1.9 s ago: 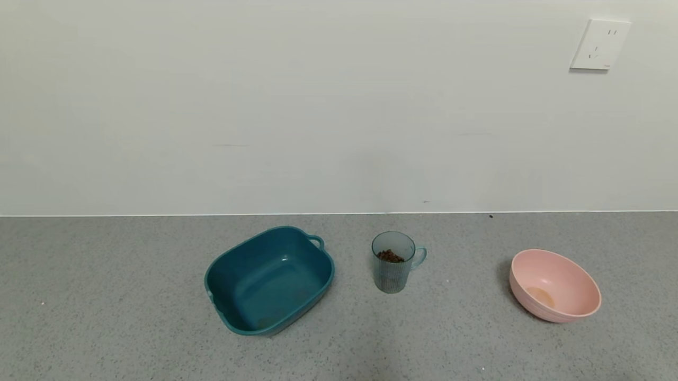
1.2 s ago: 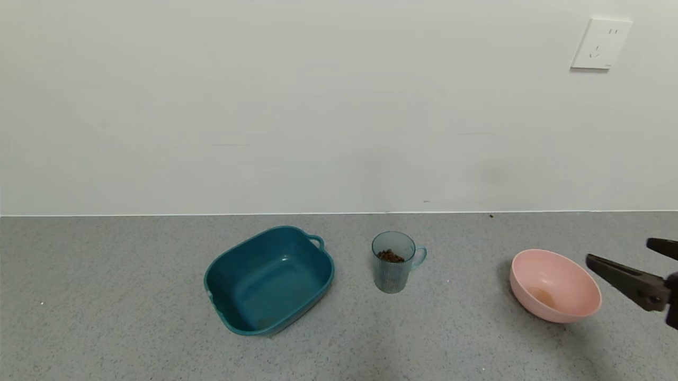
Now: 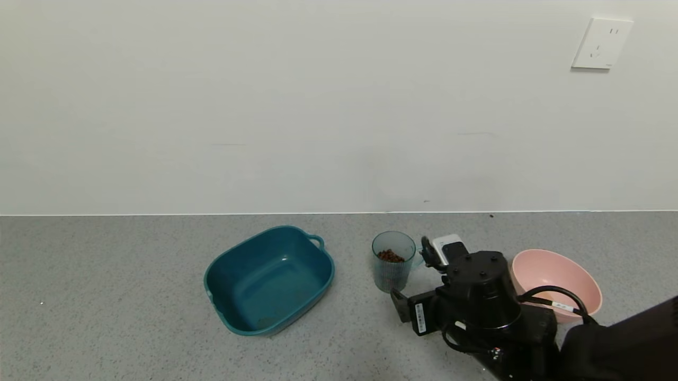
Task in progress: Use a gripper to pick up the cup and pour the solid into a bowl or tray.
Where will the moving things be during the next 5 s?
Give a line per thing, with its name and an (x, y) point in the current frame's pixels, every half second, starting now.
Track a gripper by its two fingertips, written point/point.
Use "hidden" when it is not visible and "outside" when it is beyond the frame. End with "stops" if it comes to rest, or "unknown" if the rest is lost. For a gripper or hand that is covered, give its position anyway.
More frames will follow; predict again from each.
translucent blue cup with handle: (394, 261) (394, 261) (394, 261) (394, 261) (394, 261) (394, 261) (393, 261) (392, 261) (388, 261) (383, 254) (379, 243)
brown coffee beans: (391, 264) (391, 264) (391, 264) (391, 264) (391, 264) (391, 264) (391, 264) (390, 264) (386, 264) (382, 256) (378, 246)
robot's right gripper: (396, 291)/(445, 278) (378, 282)/(424, 274) (371, 271)/(415, 266) (369, 265)/(412, 261) (367, 260)/(410, 256) (368, 262)/(412, 257) (368, 264)/(411, 259) (365, 264)/(408, 258) (367, 264)/(403, 259) (368, 265)/(402, 260) (367, 253)/(402, 245)

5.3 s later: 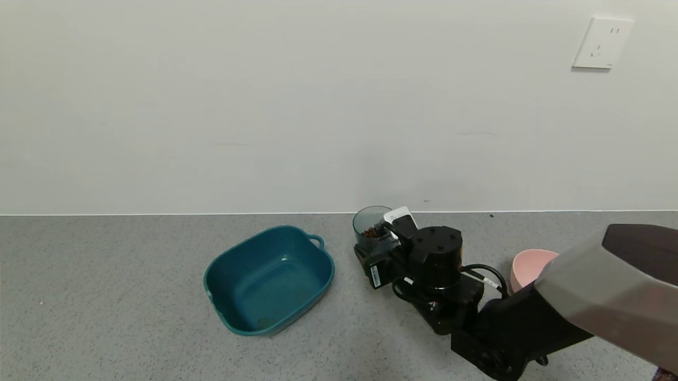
translucent blue cup with handle: (376, 236) (369, 222) (363, 210) (355, 217) (346, 227) (340, 230) (335, 230) (332, 231) (330, 234) stops
brown coffee beans: (375, 239) (368, 226) (362, 215) hidden hidden hidden hidden hidden hidden hidden hidden
robot's right gripper: (361, 245)/(395, 232) (354, 226)/(386, 207) (353, 222)/(383, 197) (346, 233)/(372, 203) (346, 250)/(367, 215) (340, 252)/(355, 215) (339, 248)/(347, 211) (338, 246)/(340, 210) (343, 244)/(338, 208) (339, 248)/(329, 213) (336, 251)/(324, 217)

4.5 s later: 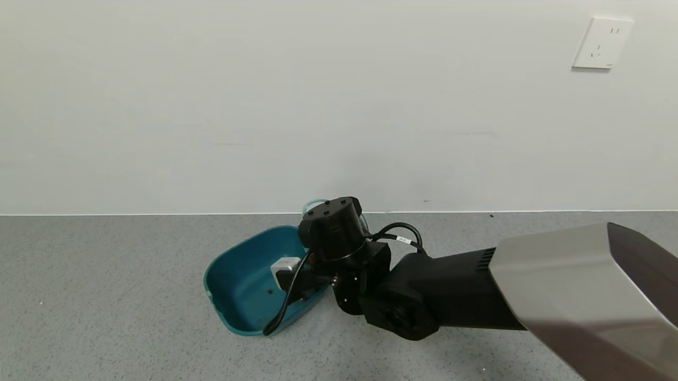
translucent blue cup with handle: (328, 236) (328, 237) (327, 239) (326, 240) (326, 240) (324, 241) (323, 242) (324, 241) (331, 239) (340, 233) (349, 225)
robot's right gripper: (339, 248)/(329, 214) (335, 252)/(324, 218) (336, 255)/(324, 221) (337, 255)/(325, 221) (338, 252)/(323, 220) (336, 254)/(320, 222) (335, 254)/(318, 222) (335, 254)/(320, 221) (335, 255)/(329, 219) (340, 255)/(345, 217) (352, 244)/(364, 207)

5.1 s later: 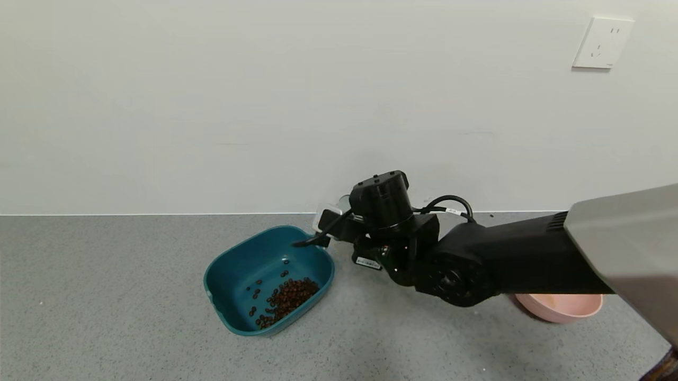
translucent blue cup with handle: (352, 223) (361, 223) (370, 226) (382, 237) (384, 236) (389, 235) (389, 244) (390, 251) stops
robot's right gripper: (358, 239)/(372, 204) (360, 243)/(385, 214) (358, 239)/(390, 218) (370, 248)/(403, 232) (369, 241)/(403, 231) (372, 239)/(406, 232) (373, 245)/(405, 240) (370, 252)/(407, 246) (370, 256)/(410, 250) (373, 259)/(415, 251) (383, 272)/(427, 257)

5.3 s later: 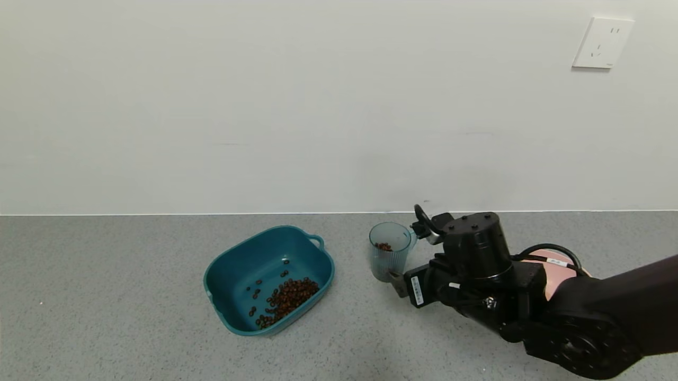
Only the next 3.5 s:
robot's right gripper: (395, 271)/(441, 254) (440, 255)/(491, 241) (507, 263)/(564, 249) (649, 283)/outside outside outside outside outside

